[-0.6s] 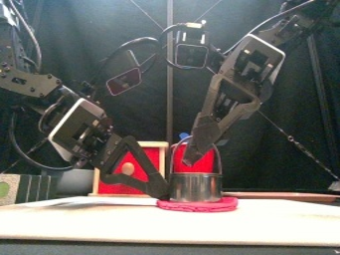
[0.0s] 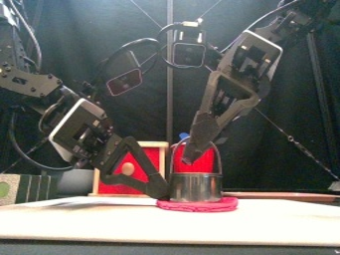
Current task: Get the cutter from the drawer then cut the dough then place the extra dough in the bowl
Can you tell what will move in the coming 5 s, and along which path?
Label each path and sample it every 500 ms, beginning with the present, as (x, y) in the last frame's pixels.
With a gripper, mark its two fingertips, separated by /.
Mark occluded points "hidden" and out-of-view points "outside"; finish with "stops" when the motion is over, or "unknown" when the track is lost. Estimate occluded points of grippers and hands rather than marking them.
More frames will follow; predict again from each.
round metal cutter with handle: (196, 175) (194, 165) (192, 154) (204, 151) (236, 158) (267, 164) (260, 166) (260, 180) stops
pink dough: (197, 204) (197, 204) (197, 204) (197, 204) (197, 204) (197, 204) (195, 204) (189, 204) stops
left gripper: (168, 198)/(171, 196) (169, 198)/(172, 196) (170, 198)/(173, 196) (170, 199)/(173, 196) (168, 199)/(172, 196) (167, 199)/(171, 196) (165, 199)/(168, 196) (161, 191)/(163, 190) (170, 163)/(167, 168) (175, 169)/(172, 174) (177, 180)/(176, 182)
right gripper: (185, 162)/(189, 163) (185, 149)/(186, 151) (185, 137)/(184, 138) (198, 132)/(195, 134) (229, 140)/(225, 142) (260, 147)/(256, 150) (251, 145)/(250, 145) (240, 145)/(250, 139) (237, 143)/(246, 138) stops

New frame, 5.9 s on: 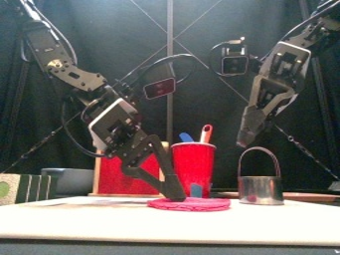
pink dough: (189, 204) (183, 188) (178, 171) (173, 155) (143, 119) (107, 122) (78, 136) hidden hidden hidden hidden
left gripper: (181, 201)/(185, 197) (178, 175)/(179, 175) (175, 150)/(174, 152) (172, 125)/(168, 129) (141, 98)/(138, 101) (105, 105)/(102, 107) (78, 121)/(75, 124) (80, 127)/(75, 133) (82, 133)/(74, 142) (85, 108)/(83, 119) (89, 84)/(92, 96)
right gripper: (240, 145)/(249, 140) (240, 145)/(249, 140) (240, 145)/(249, 140) (240, 145)/(249, 139) (240, 145)/(249, 139) (239, 145)/(248, 140) (238, 147)/(247, 142) (237, 150)/(246, 145) (235, 153)/(244, 149) (213, 117)/(216, 121) (191, 81)/(187, 92)

